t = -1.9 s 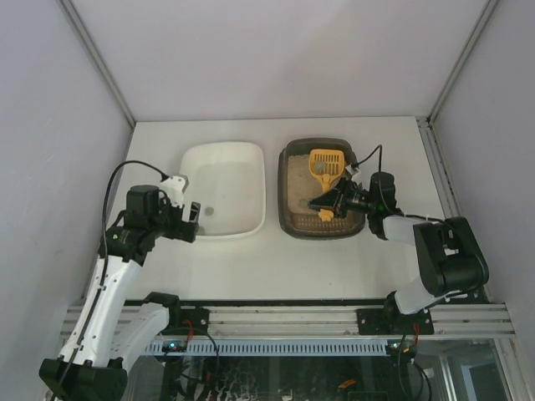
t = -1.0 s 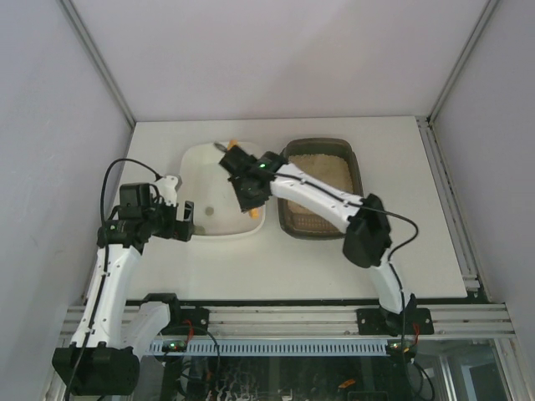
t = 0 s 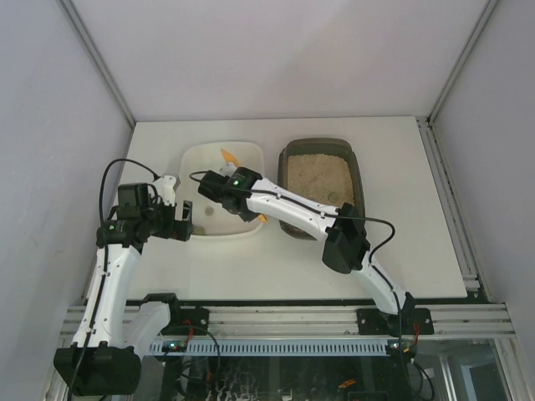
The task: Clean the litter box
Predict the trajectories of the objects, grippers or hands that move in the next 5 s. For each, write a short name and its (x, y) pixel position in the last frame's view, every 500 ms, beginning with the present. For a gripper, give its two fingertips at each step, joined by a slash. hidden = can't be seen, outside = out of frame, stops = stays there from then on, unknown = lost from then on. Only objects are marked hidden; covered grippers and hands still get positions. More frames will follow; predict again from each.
orange slotted litter scoop: (240, 176) (238, 179) (283, 166) (331, 175) (344, 186) (343, 184) (337, 184) (332, 185) (326, 186) (327, 189) (328, 194)
grey-green clump: (231, 177) (219, 198) (214, 207) stops
grey-green clump: (333, 198) (333, 198) (333, 198) hidden hidden hidden hidden hidden (308, 188) stops
robot's left gripper: (164, 223)/(192, 229) (165, 223)/(193, 229) (169, 222)/(197, 228) (221, 170)/(246, 171) (234, 174)/(258, 167) (216, 169)/(240, 161) (192, 180)/(216, 171) (185, 191)/(210, 183) (183, 195)/(208, 188) (183, 201)/(208, 194) (183, 203)/(209, 197)
robot's right gripper: (261, 212)/(264, 209) (264, 213)/(267, 210) (277, 205)/(281, 203) (337, 230)/(341, 230) (335, 228)/(339, 229) (335, 225)/(339, 226) (326, 224)/(330, 225) (317, 219)/(321, 221) (308, 212)/(311, 214) (314, 217)/(317, 219) (319, 224)/(322, 225)

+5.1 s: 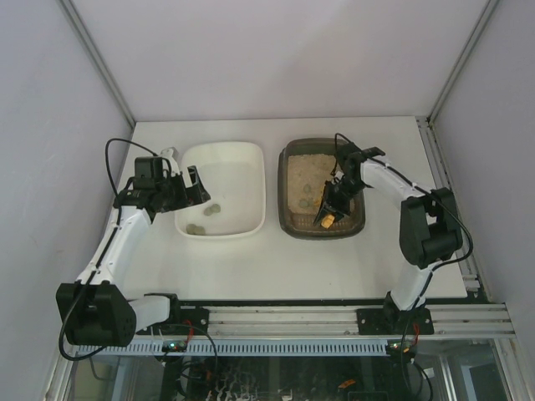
orange slotted litter scoop: (329, 195) (317, 191) (318, 190) (318, 191) (327, 195) (318, 189) (329, 185) (334, 190) (331, 184) (322, 181) (302, 174)
grey-green clump: (307, 189) (306, 186) (306, 185) (308, 185) (321, 189) (311, 182) (323, 179) (329, 184) (322, 177) (316, 173) (293, 167)
robot's left gripper: (183, 203)/(209, 197) (183, 203)/(209, 197) (185, 207)/(210, 201) (185, 208)/(210, 202) (173, 207)/(200, 205) (164, 214)/(193, 215) (169, 218)/(197, 222) (176, 220)/(202, 226) (177, 221)/(203, 226) (178, 221)/(204, 226) (162, 209)/(190, 215)
robot's right gripper: (315, 226)/(318, 228) (304, 217)/(307, 219) (304, 218)/(307, 220) (307, 224)/(309, 225) (310, 230)/(312, 231) (298, 219)/(298, 220) (309, 215)/(309, 217) (314, 220)/(315, 222) (312, 217)/(313, 218) (308, 216)/(308, 217) (292, 205)/(293, 206)

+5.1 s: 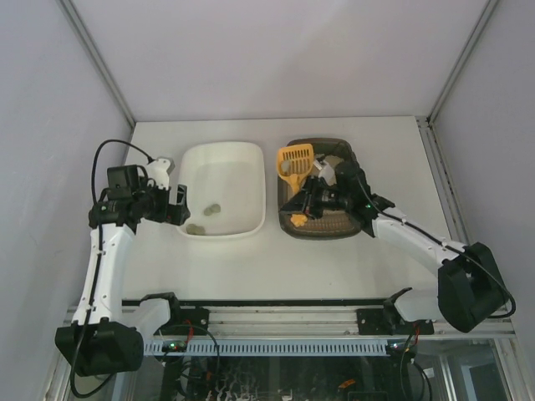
orange slotted litter scoop: (295, 172) (242, 178) (234, 190) (306, 176) (322, 188) (317, 200) (315, 197) (322, 193) (328, 187) (324, 182) (317, 181)
grey-green clump: (285, 165) hidden hidden (228, 232) stops
grey-green clump: hidden hidden (307, 201) (307, 201) (307, 201) (306, 201) (305, 199) (310, 192) (316, 177) (314, 173) (308, 179)
grey-green clump: hidden hidden (300, 203) (300, 203) (300, 203) (300, 202) (301, 198) (305, 193) stops
robot's left gripper: (161, 207)/(189, 213) (155, 217)/(183, 221) (153, 222)/(181, 225) (171, 206)/(199, 208) (222, 163)/(248, 157) (227, 169)/(251, 161) (215, 177)/(241, 172) (209, 180)/(235, 176) (207, 180)/(234, 177) (187, 182)/(216, 183) (175, 192)/(205, 194)
robot's right gripper: (279, 211)/(281, 212) (240, 217)/(244, 216) (256, 224)/(260, 222) (303, 217)/(307, 217) (317, 237)/(321, 238) (305, 229)/(309, 232) (302, 226)/(305, 228) (318, 219)/(321, 221) (321, 228)/(324, 229) (308, 217)/(309, 218) (302, 210)/(302, 211)

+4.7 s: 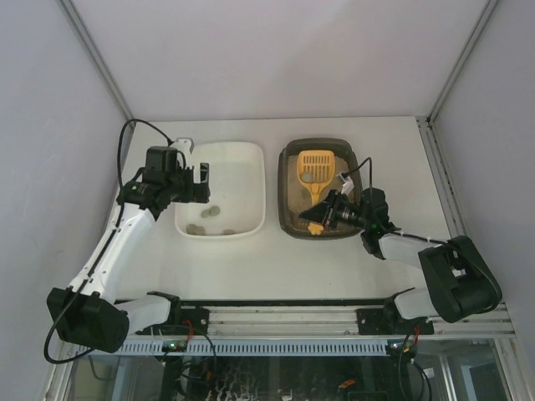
orange slotted litter scoop: (316, 179) (318, 183) (326, 182) (327, 173) (286, 162) (258, 163) (254, 174) (298, 186) (331, 195) (319, 198) (316, 194)
grey-green clump: (307, 177) (309, 180) (317, 179) (318, 170) (278, 161) (253, 176) (255, 213) (255, 225) stops
robot's left gripper: (179, 190)/(208, 192) (175, 194)/(205, 196) (183, 204)/(206, 209) (186, 212)/(207, 217) (160, 189)/(184, 190) (140, 191)/(169, 190) (137, 196)/(167, 195) (181, 177)/(210, 181) (204, 159)/(232, 160) (193, 173)/(221, 176) (192, 179)/(220, 183)
robot's right gripper: (299, 214)/(300, 215) (301, 214)/(302, 216) (306, 211)/(307, 213) (304, 206)/(305, 208) (271, 201)/(274, 202) (250, 211)/(254, 209) (268, 210)/(270, 208) (329, 205)/(333, 205) (325, 231)/(329, 232) (314, 230)/(318, 231) (306, 218)/(309, 220)

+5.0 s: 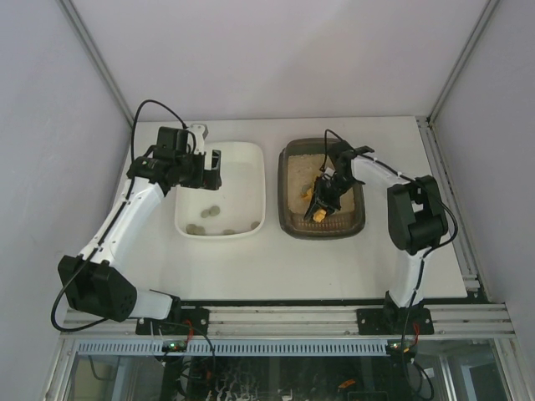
orange slotted litter scoop: (316, 194) (324, 190) (333, 192) (337, 185) (330, 184) (320, 182) (288, 185) (256, 189) (254, 181) (288, 165) (345, 180)
grey-green clump: (306, 190) (315, 184) (324, 187) (330, 181) (321, 180) (315, 177) hidden hidden hidden (203, 222) (203, 222)
robot's left gripper: (192, 179)/(220, 183) (192, 183)/(220, 186) (191, 188)/(219, 192) (191, 189)/(219, 192) (190, 188)/(219, 192) (193, 197)/(220, 204) (173, 206)/(200, 211) (159, 210)/(186, 213) (151, 212)/(179, 215) (162, 208)/(190, 213) (209, 173)/(237, 175)
robot's right gripper: (307, 219)/(310, 221) (315, 221)/(318, 223) (314, 231)/(316, 232) (315, 216)/(316, 217) (309, 217)/(311, 219) (304, 208)/(305, 210) (294, 211)/(296, 212) (254, 211)/(258, 210) (269, 222)/(272, 220) (306, 203)/(311, 202) (335, 214)/(340, 215)

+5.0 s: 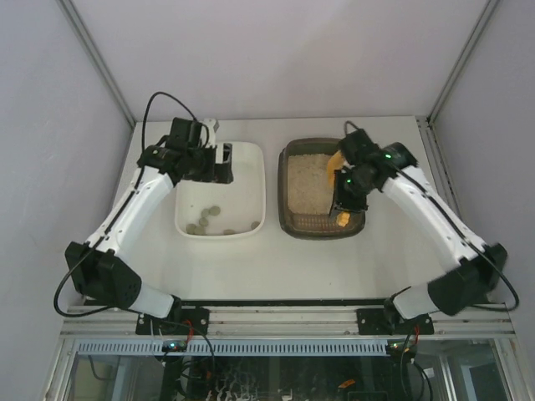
orange slotted litter scoop: (340, 180) (430, 185) (434, 193) (437, 197) (440, 201) (457, 215) (468, 222) (474, 223) (478, 225) (439, 202) (365, 177)
dark litter box with sand: (321, 189) (321, 189) (321, 191) (321, 206) (322, 224) (321, 244) (319, 243) (318, 233) (318, 226) stops
grey-green clump: (255, 225) (255, 225) (255, 225) (253, 225) (250, 225) hidden hidden hidden hidden (244, 223) (244, 223)
robot's left gripper: (203, 177)/(232, 179) (274, 162)/(301, 160) (273, 177)/(296, 178) (290, 180)/(291, 180) (313, 189)/(314, 192) (344, 214)/(343, 217) (354, 222)/(352, 224) (360, 221)/(357, 223) (371, 210)/(356, 218) (366, 176)/(344, 192) (257, 103)/(269, 142)
robot's right gripper: (333, 217)/(337, 218) (380, 221)/(383, 223) (384, 228)/(387, 230) (391, 229)/(395, 232) (389, 232)/(393, 234) (407, 245)/(411, 248) (415, 247)/(418, 250) (420, 247)/(423, 250) (422, 247)/(425, 250) (399, 238)/(402, 241) (356, 220)/(361, 221)

